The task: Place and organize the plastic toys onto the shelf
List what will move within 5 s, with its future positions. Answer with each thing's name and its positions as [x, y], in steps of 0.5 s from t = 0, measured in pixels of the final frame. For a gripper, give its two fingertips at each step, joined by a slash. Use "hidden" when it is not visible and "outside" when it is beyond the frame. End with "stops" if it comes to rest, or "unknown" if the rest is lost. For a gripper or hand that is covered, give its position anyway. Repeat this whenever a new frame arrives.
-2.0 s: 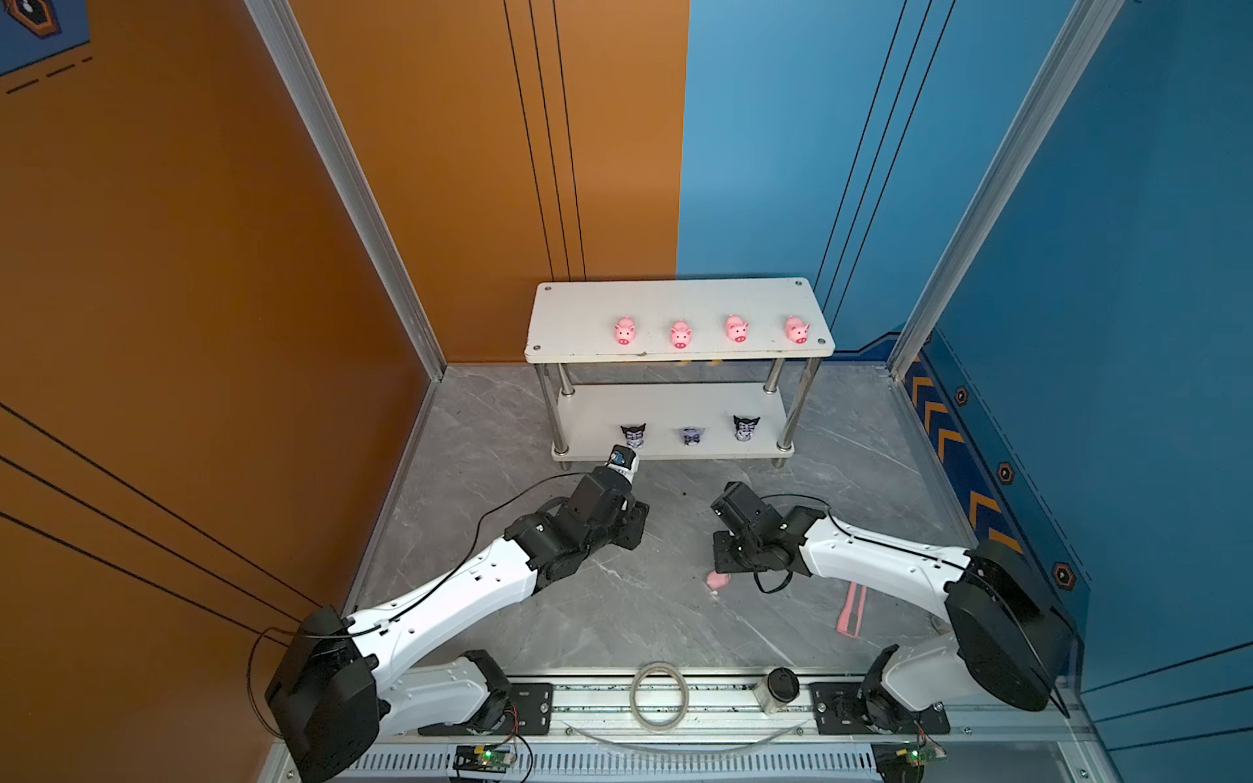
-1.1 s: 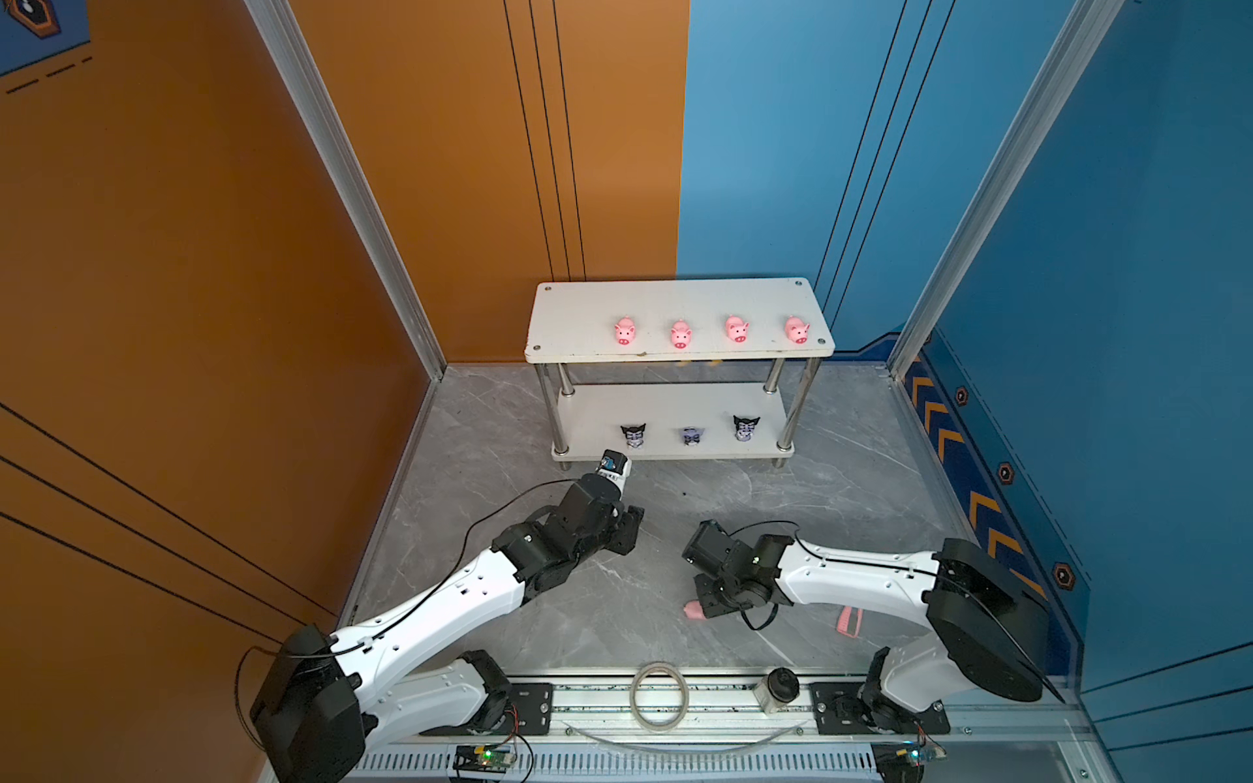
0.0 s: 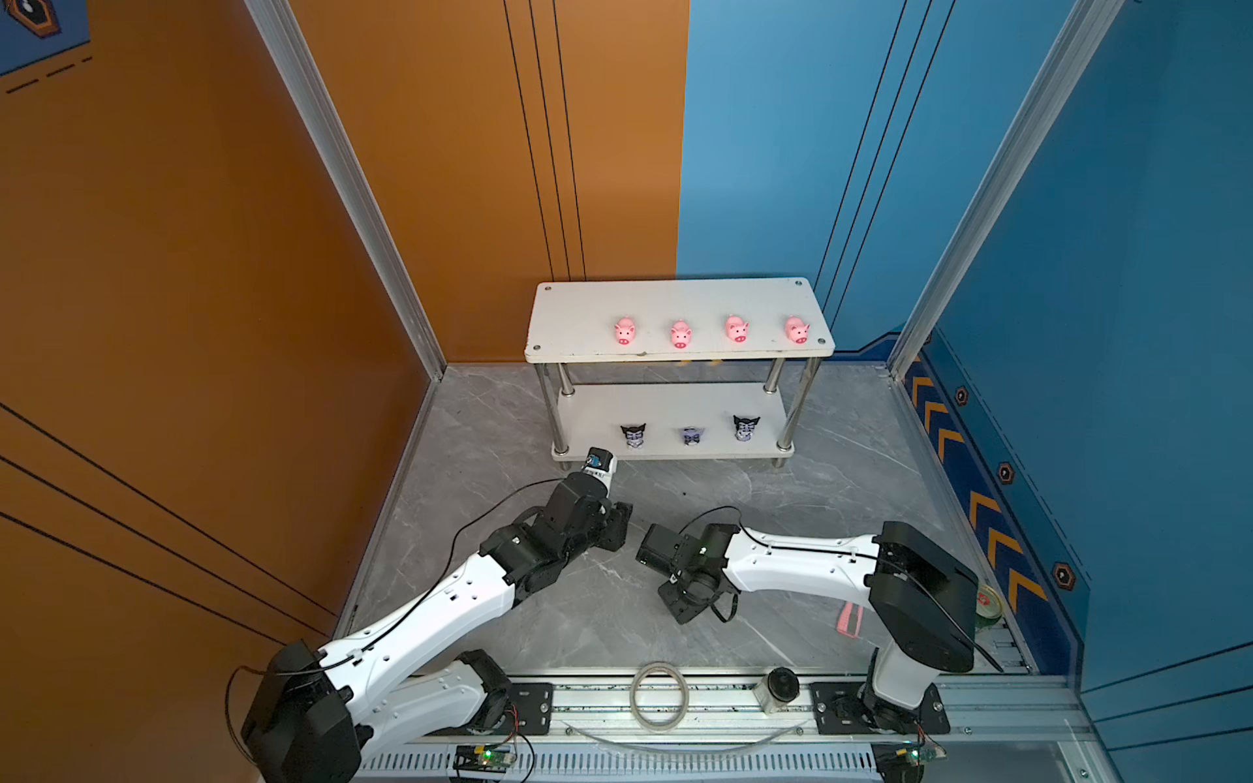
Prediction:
robot's left gripper: [602, 500]/[631, 508] [568, 504]/[598, 508] [560, 513]/[591, 517] [597, 556]/[634, 565] [633, 558]/[661, 565] [646, 555]/[662, 559] [641, 554]/[669, 559] [646, 561]/[663, 565] [639, 540]/[648, 543] [561, 395]/[574, 397] [560, 321]/[573, 323]
robot's right gripper: [681, 605]/[689, 599] [633, 568]/[639, 564] [620, 561]/[647, 551] [684, 503]/[711, 503] [726, 502]/[754, 505] [744, 508]/[771, 512] [751, 508]/[779, 513] [751, 508]/[778, 513] [752, 507]/[779, 512] [752, 508]/[780, 513] [760, 516]/[787, 522]

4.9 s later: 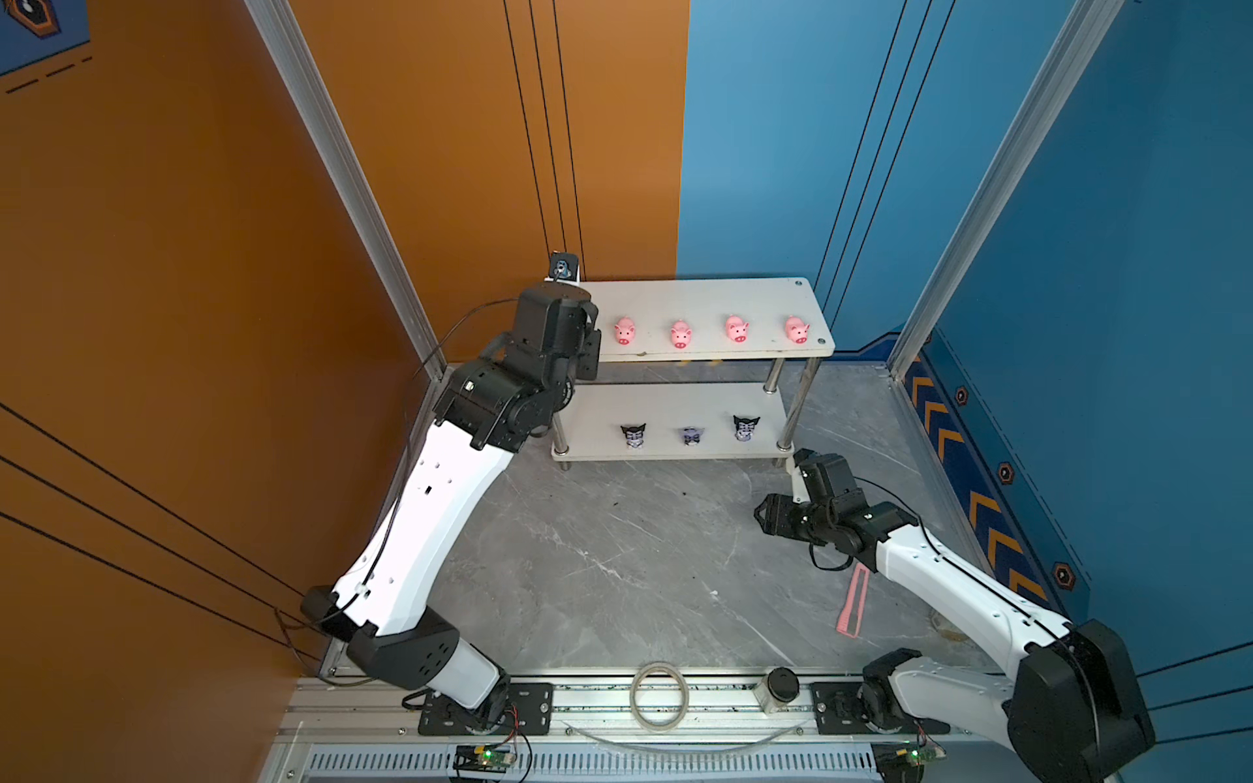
robot's left gripper: [559, 325]/[572, 327] [563, 335]/[575, 336] [549, 329]/[563, 329] [546, 330]/[571, 328] [549, 330]/[568, 329] [558, 330]/[574, 329] [551, 333]/[576, 332] [537, 328]/[584, 327] [508, 427]/[568, 431] [519, 493]/[568, 508] [492, 490]/[541, 497]
robot's right gripper: [755, 514]/[782, 519] [765, 515]/[792, 521] [765, 516]/[792, 523] [766, 517]/[793, 523] [767, 516]/[793, 523] [767, 517]/[793, 523] [766, 518]/[793, 525] [766, 517]/[795, 524] [784, 499]/[832, 510] [811, 503]/[864, 511] [817, 496]/[871, 502]

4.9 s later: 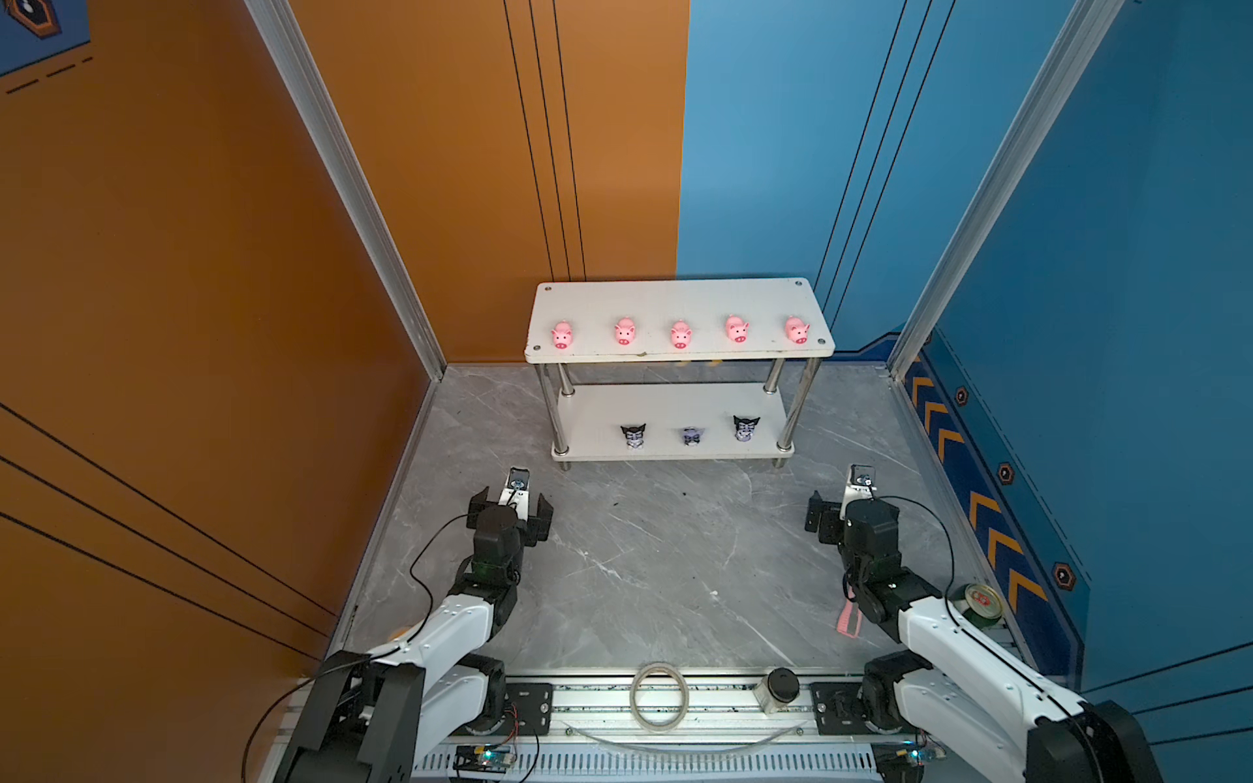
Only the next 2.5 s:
robot's left gripper: [491, 489]/[540, 496] [497, 456]/[544, 461] [502, 470]/[547, 473] stops
robot's right gripper: [816, 494]/[870, 500] [825, 489]/[877, 497] [815, 475]/[865, 480] [814, 481]/[861, 486] [801, 470]/[847, 470] [803, 469]/[849, 470]

